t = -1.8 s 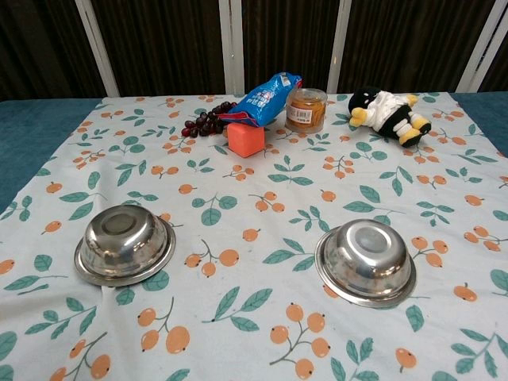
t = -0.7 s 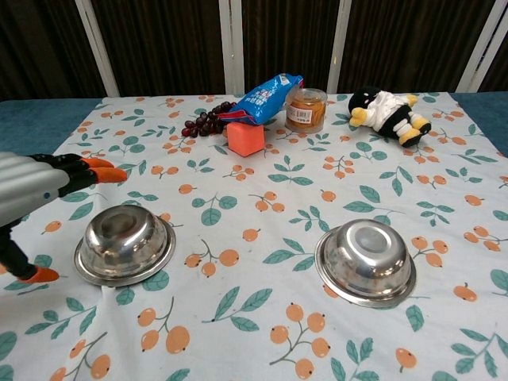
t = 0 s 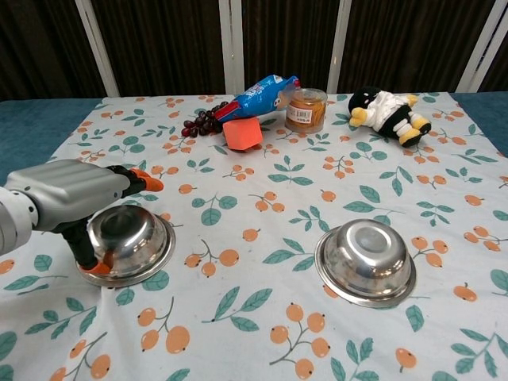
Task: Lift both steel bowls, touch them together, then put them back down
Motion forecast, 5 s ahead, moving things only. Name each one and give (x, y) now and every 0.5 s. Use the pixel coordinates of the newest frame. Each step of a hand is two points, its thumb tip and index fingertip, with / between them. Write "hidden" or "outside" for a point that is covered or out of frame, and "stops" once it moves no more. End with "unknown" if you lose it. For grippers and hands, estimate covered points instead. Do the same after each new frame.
steel bowl: (125, 245) (124, 247) (133, 212) (129, 172) (97, 146) (90, 144) (79, 139) (52, 129) (56, 133) (51, 132) (75, 105)
steel bowl: (366, 263) (366, 263) (366, 263) (366, 263) (366, 263) (366, 263) (366, 263) (366, 263) (366, 265) (359, 263) (365, 210)
left robot hand: (110, 269)/(164, 187) (109, 283)/(160, 206) (114, 253)/(169, 171) (108, 217)/(165, 130) (78, 190)/(134, 100) (73, 188)/(127, 101) (64, 182)/(115, 96) (37, 171)/(87, 87) (42, 176)/(93, 91) (37, 173)/(87, 90) (64, 153)/(107, 56)
right robot hand: outside outside outside outside (494, 291)/(434, 205) (457, 294)/(383, 207) (411, 299)/(342, 213) (392, 288)/(330, 210) (398, 300)/(333, 217) (383, 294)/(327, 216) (384, 240)/(341, 164)

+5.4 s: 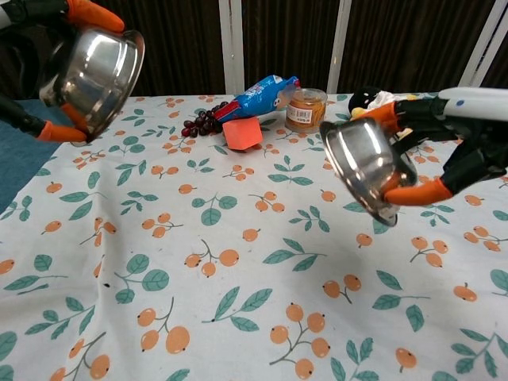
steel bowl: (95, 84) (148, 89) (191, 88) (211, 90) (205, 84) (217, 83) (229, 87) (177, 150) (130, 211) (115, 247) (117, 261)
steel bowl: (369, 168) (341, 89) (290, 94) (268, 97) (295, 92) (289, 93) (284, 92) (346, 120) (379, 187) (364, 258) (344, 270)
left robot hand: (87, 137)/(123, 28) (140, 146)/(175, 27) (183, 151)/(219, 19) (205, 156)/(239, 20) (195, 151)/(233, 8) (210, 152)/(248, 3) (224, 160)/(264, 6) (162, 210)/(215, 87) (109, 257)/(169, 164) (92, 285)/(155, 199) (92, 292)/(161, 201)
right robot hand: (384, 197)/(352, 122) (354, 89)/(344, 74) (293, 95)/(299, 93) (274, 102)/(287, 93) (306, 92)/(311, 85) (296, 93)/(305, 86) (290, 94)/(301, 87) (357, 142)/(343, 93) (399, 222)/(357, 141) (396, 289)/(334, 207) (385, 294)/(325, 207)

